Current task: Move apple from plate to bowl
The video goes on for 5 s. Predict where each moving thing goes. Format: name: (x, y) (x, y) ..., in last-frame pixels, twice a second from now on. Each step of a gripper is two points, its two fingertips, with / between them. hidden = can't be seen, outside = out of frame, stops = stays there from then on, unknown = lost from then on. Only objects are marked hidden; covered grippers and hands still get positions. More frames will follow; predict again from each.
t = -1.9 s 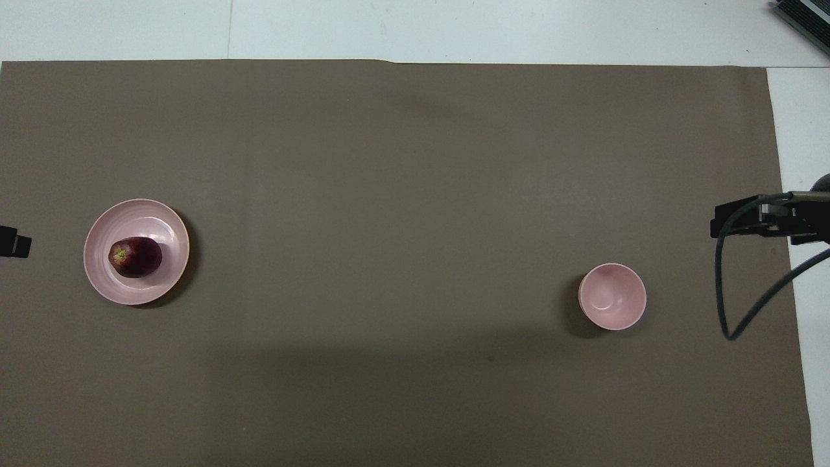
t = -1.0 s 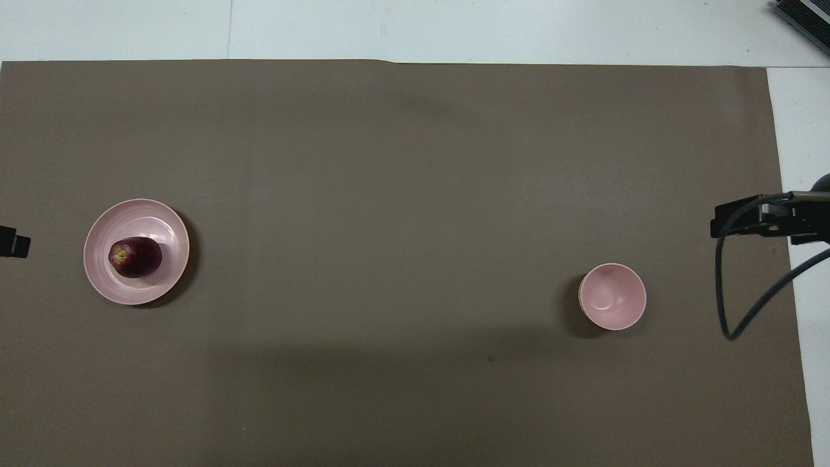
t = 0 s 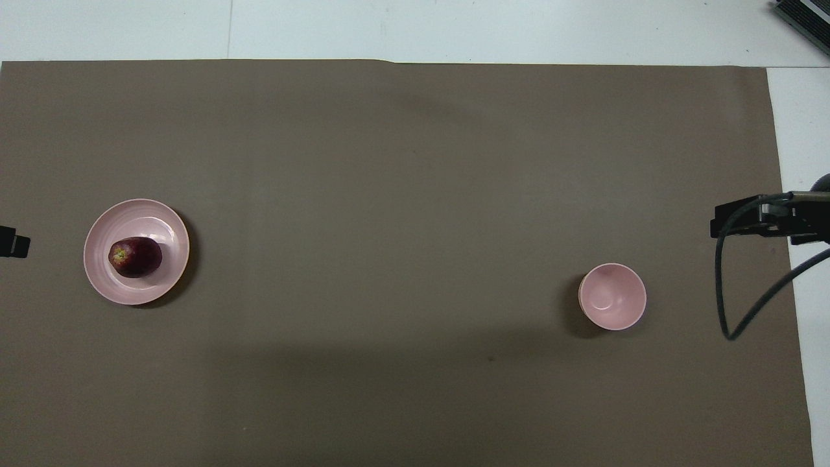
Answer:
robot's left gripper: (18, 247)/outside (18, 247)/outside (18, 247)/outside (18, 247)/outside (18, 247)/outside (23, 245)/outside (29, 243)/outside (59, 231)/outside (103, 238)/(44, 229) (131, 258)/(79, 251) (146, 251)/(104, 245)
robot's right gripper: (793, 234)/(717, 228) (793, 234)/(717, 228) (793, 234)/(717, 228) (793, 234)/(717, 228) (793, 234)/(717, 228) (793, 234)/(717, 228) (793, 234)/(717, 228) (767, 246)/(696, 240) (691, 249)/(629, 245) (619, 249)/(563, 243) (551, 264)/(504, 248)

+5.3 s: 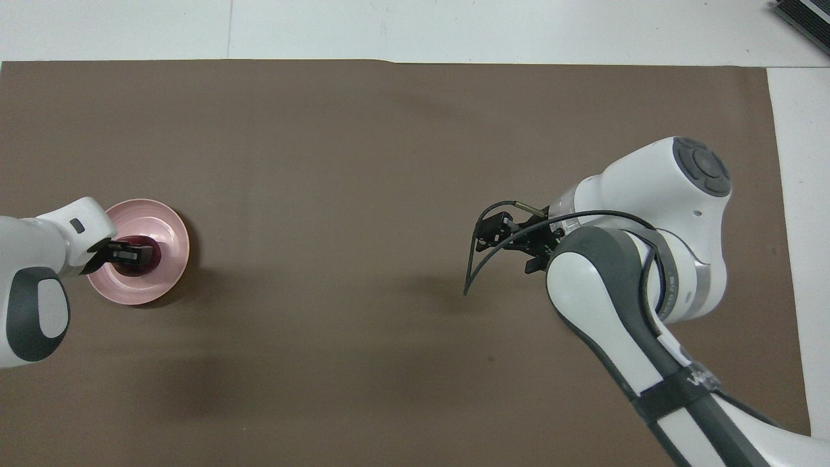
dark red apple: (135, 257) (140, 234) (240, 223) (317, 228) (359, 230) (374, 226) (373, 225) (375, 227) (396, 228) (467, 226) (536, 235)
robot's left gripper: (143, 249)/(111, 244) (146, 227)/(112, 222) (242, 214)/(211, 214) (331, 217)/(300, 221) (371, 224)/(340, 229) (383, 215)/(351, 220) (396, 209)/(348, 219) (367, 207)/(318, 219) (285, 217)/(231, 220) (190, 192)/(129, 186) (66, 182)/outside
robot's right gripper: (526, 266)/(481, 246) (457, 274)/(419, 242) (414, 266)/(389, 221) (390, 254)/(371, 205) (382, 247)/(366, 197) (381, 248)/(365, 199) (375, 244)/(362, 205) (370, 246)/(358, 211) (404, 238)/(386, 206) (479, 225)/(450, 203) (554, 224)/(520, 214)

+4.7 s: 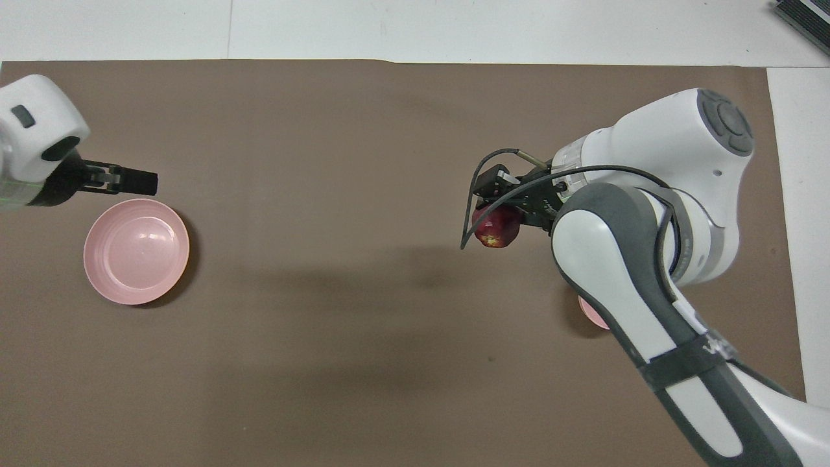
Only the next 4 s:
dark red apple: (497, 226) (562, 242) (627, 263) (622, 282) (612, 295) (604, 298) stops
robot's left gripper: (147, 183)/(80, 175) (39, 195)/outside (22, 216)/outside (23, 227)/outside (19, 228)/outside stops
robot's right gripper: (512, 221)/(481, 204) (580, 232)/(544, 225) (645, 250)/(610, 247) (641, 279)/(607, 277) (629, 281)/(595, 280) (663, 258)/(610, 257) (739, 235)/(672, 233) (782, 237)/(708, 230) (788, 225)/(714, 220)

